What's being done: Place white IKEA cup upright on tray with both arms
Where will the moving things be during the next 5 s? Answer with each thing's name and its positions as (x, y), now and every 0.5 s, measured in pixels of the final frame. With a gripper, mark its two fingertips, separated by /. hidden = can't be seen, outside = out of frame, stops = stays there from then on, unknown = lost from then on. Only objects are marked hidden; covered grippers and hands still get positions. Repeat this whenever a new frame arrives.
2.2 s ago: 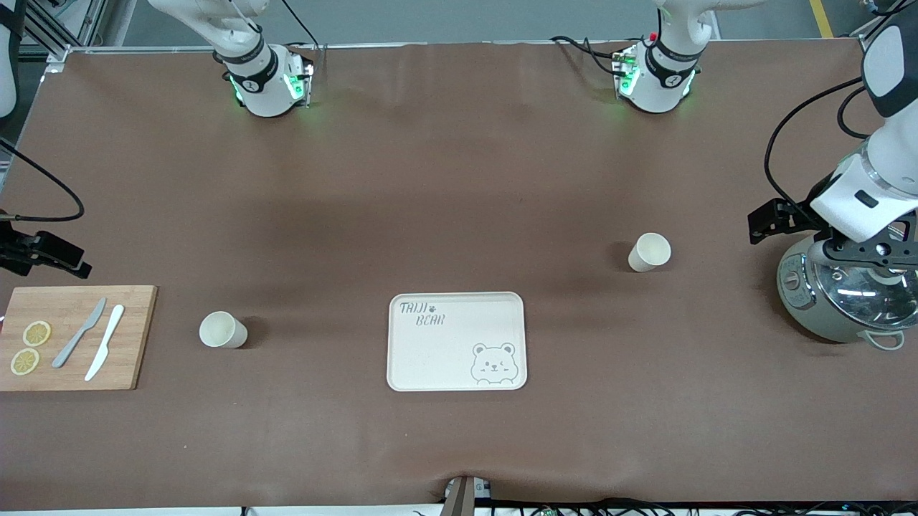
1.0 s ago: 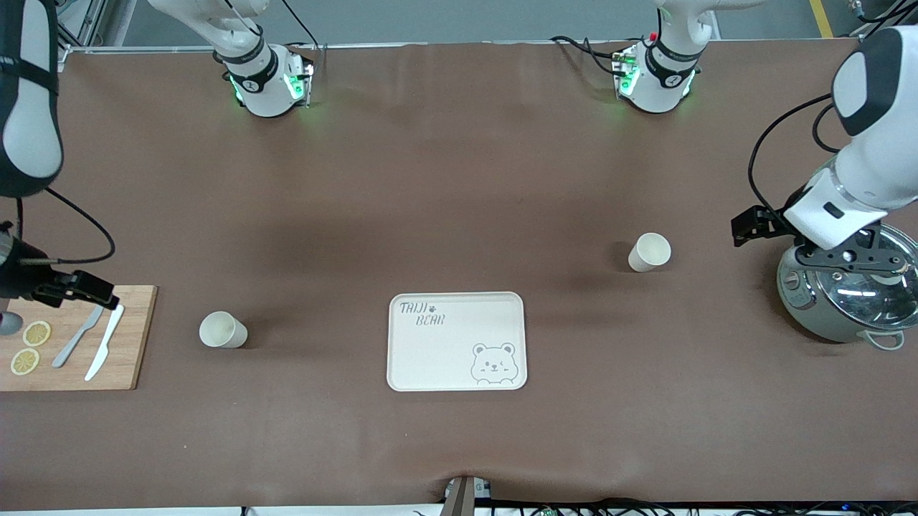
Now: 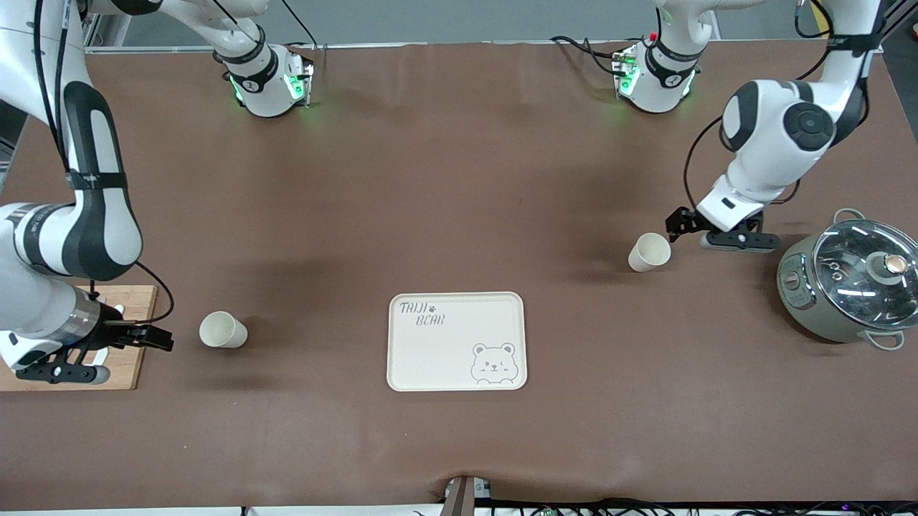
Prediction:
white cup: (650, 252) (650, 252) (650, 252) (650, 252) (647, 253) (639, 269) (618, 297) (572, 315) (542, 321) (516, 322) (499, 323)
robot's left gripper: (673, 240)/(715, 242) (653, 251)/(692, 254) (646, 257)/(684, 261) (641, 256)/(677, 259) (644, 257)/(661, 259) (653, 265)/(654, 265) (617, 304)/(618, 303) (578, 318)/(580, 318) (539, 315)/(540, 314) (508, 314)/(509, 314) (509, 325)/(511, 325)
robot's right gripper: (125, 344)/(169, 346) (142, 345)/(184, 347) (148, 345)/(189, 345) (161, 337)/(200, 337) (168, 333)/(207, 333) (172, 332)/(211, 332) (176, 333)/(214, 332) (178, 333)/(216, 332) (181, 333)/(218, 333) (185, 334)/(222, 333) (198, 334)/(219, 334)

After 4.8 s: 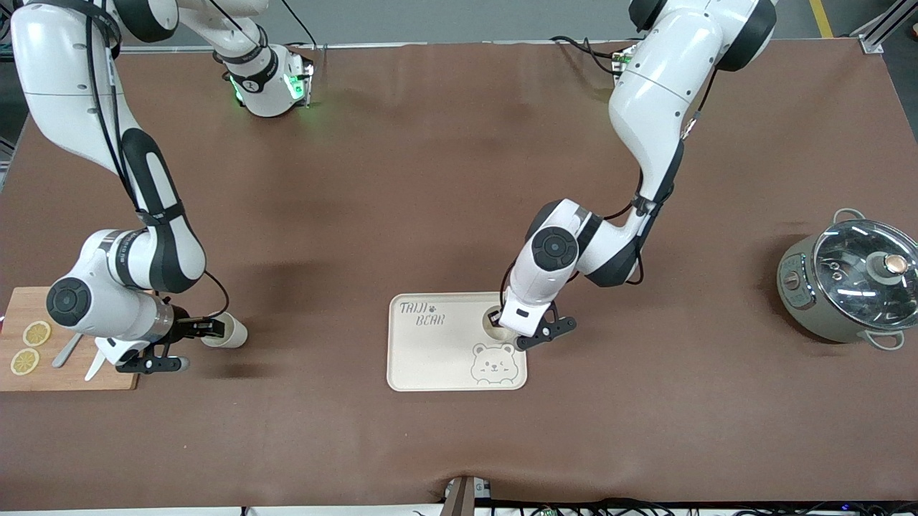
white cup: (222, 330) (222, 331) (250, 329) (281, 328) (313, 326) (363, 337) (395, 338) (406, 337) (414, 336) (422, 334) (424, 335)
robot's left gripper: (507, 323)/(509, 323) (509, 325)/(510, 325) (498, 325)/(511, 320) (490, 322)/(525, 308) (519, 311)/(560, 297) (635, 312)/(684, 302) (730, 301)/(783, 298) (764, 253)/(823, 256) (783, 236)/(843, 241) (770, 235)/(829, 243) (762, 226)/(820, 235)
robot's right gripper: (193, 334)/(221, 333) (207, 334)/(212, 334) (210, 336)/(211, 336) (220, 328)/(222, 328) (298, 319)/(299, 320) (353, 331)/(354, 332) (387, 332)/(388, 333) (401, 334)/(402, 335) (407, 335)/(409, 335) stops

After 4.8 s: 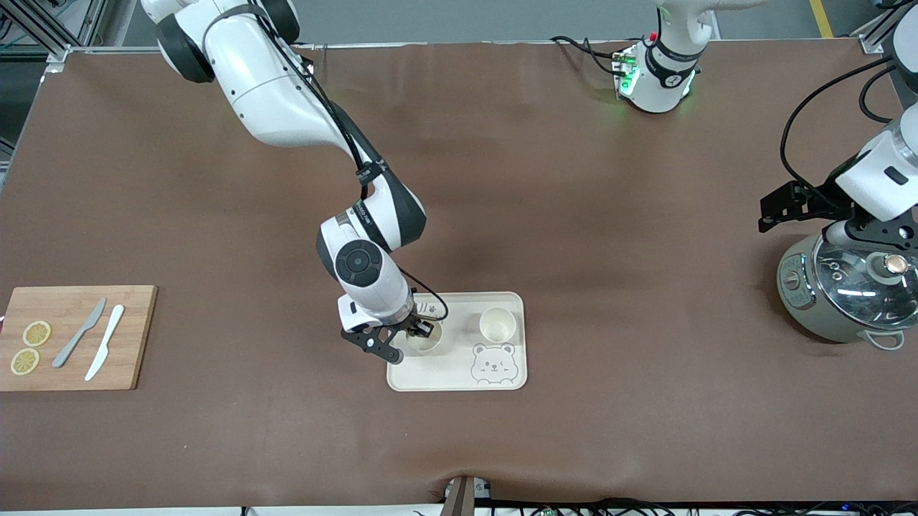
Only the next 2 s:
robot's right gripper: (413, 331)/(414, 331) (412, 330)/(415, 332) (405, 328)/(423, 336) (379, 306)/(420, 322) (261, 191)/(316, 199)

